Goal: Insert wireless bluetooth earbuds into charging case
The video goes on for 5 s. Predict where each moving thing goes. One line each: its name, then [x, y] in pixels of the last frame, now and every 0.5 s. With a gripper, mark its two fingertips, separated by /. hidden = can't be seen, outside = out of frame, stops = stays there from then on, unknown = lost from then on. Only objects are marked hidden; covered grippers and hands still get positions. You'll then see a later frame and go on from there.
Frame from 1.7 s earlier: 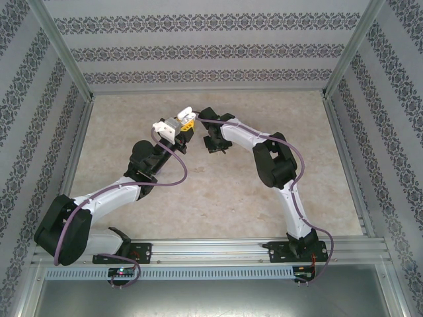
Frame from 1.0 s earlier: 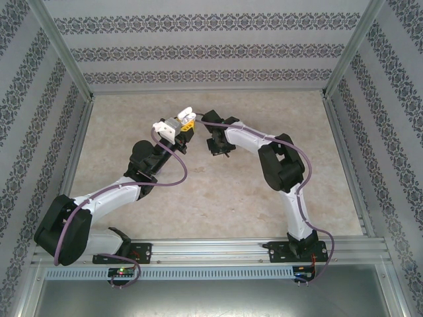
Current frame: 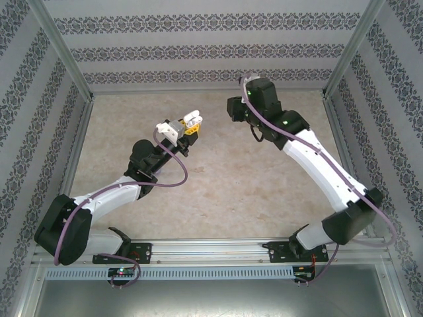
white earbud charging case: [193, 119] [201, 119] [208, 118] [216, 118] [216, 118] [216, 118] [216, 118] [215, 118] stops
white wireless earbud: [191, 123] [199, 122] [206, 122] [213, 121] [213, 121] [213, 121] [213, 120] [212, 121] [211, 122] stops
robot's left gripper: [195, 121]/[198, 124] [214, 119]/[217, 124] [220, 119]/[222, 123] [220, 119]/[223, 123] [221, 120]/[224, 124] [221, 119]/[223, 124] [220, 119]/[223, 123] [220, 119]/[222, 123] stops
robot's right gripper: [233, 99]/[238, 99] [232, 97]/[238, 96] [227, 101]/[233, 100] [226, 101]/[233, 101] [224, 103]/[230, 102] [223, 105]/[229, 104] [222, 104]/[228, 104] [224, 103]/[230, 102] [227, 103]/[232, 102] [223, 102]/[228, 100] [222, 105]/[227, 103]

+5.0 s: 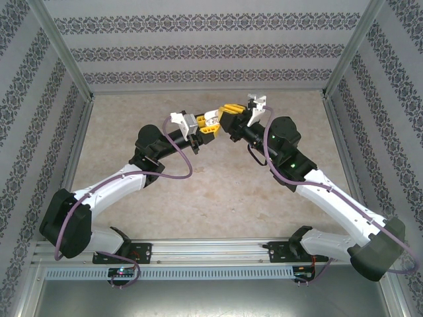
white earbud charging case: [212, 118] [212, 118] [212, 118] [212, 118] [213, 118] [215, 118] [216, 118] [215, 116] [216, 120] [219, 126] [223, 132]
robot's left gripper: [217, 120]/[220, 125] [217, 120]/[220, 125] [217, 120]/[220, 125] [217, 121]/[220, 125] [218, 121]/[220, 125] [218, 121]/[220, 126] [218, 121]/[221, 125] [218, 119]/[220, 123] [217, 119]/[220, 124] [223, 135]/[225, 140] [229, 141]/[230, 145]
robot's right gripper: [222, 105]/[227, 103] [222, 106]/[227, 104] [223, 106]/[227, 105] [223, 106]/[227, 105] [220, 113]/[224, 111] [218, 116]/[228, 111] [219, 120]/[237, 112] [225, 130]/[243, 120] [243, 122]/[260, 120] [243, 93]/[252, 95] [232, 103]/[232, 103]

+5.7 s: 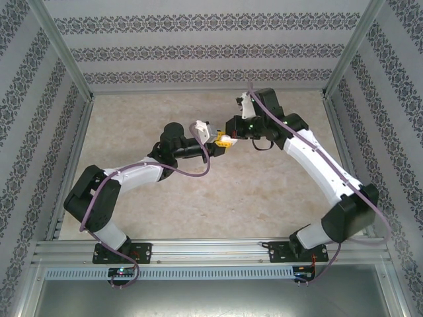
white earbud charging case: [229, 140] [225, 136] [224, 138] [224, 143] [225, 148] stops
robot's left gripper: [230, 138]/[231, 142] [225, 132]/[226, 136] [225, 143]/[227, 146] [231, 147]/[233, 147] [224, 147]/[230, 146] [211, 145]/[225, 138] [182, 114]/[202, 112] [146, 117]/[171, 123] [123, 139]/[148, 141] [130, 149]/[152, 152] [129, 149]/[151, 150]
robot's right gripper: [226, 127]/[226, 127] [260, 121]/[260, 121] [264, 146]/[264, 146] [263, 147]/[264, 147] [263, 147]/[263, 147] [263, 144]/[264, 144] [269, 134]/[289, 145] [293, 126]/[318, 136] [287, 143]/[310, 149] [279, 147]/[302, 150] [280, 141]/[303, 143]

